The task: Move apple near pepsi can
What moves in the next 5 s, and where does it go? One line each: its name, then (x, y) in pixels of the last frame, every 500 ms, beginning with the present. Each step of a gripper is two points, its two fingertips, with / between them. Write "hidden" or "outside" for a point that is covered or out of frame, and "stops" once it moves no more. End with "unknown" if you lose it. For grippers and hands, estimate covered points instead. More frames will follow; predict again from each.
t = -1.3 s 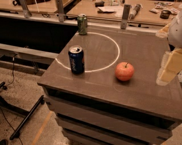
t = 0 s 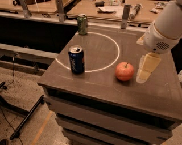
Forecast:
red apple: (125, 72) (125, 72) (125, 72) (125, 72) (125, 72) (124, 72) (123, 73) (120, 68) (113, 64) (102, 64) (95, 65)
robot gripper: (140, 81)/(138, 42) (135, 83)/(135, 47) (131, 85)/(132, 53) (127, 86)/(129, 53) (123, 86)/(125, 55) (119, 84)/(121, 61) (117, 82)/(118, 64) (114, 77)/(115, 59) (108, 72)/(108, 54) (97, 72)/(97, 54) (90, 73)/(90, 56)

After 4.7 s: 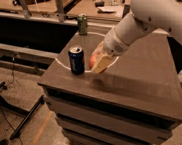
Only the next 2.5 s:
red apple: (98, 64) (95, 65) (95, 66) (95, 65) (96, 66) (97, 68)
robot gripper: (94, 72)/(93, 54) (90, 73)/(90, 57) (90, 74)/(90, 57) (90, 73)/(90, 57) (90, 78)/(93, 53) (91, 83)/(95, 49)

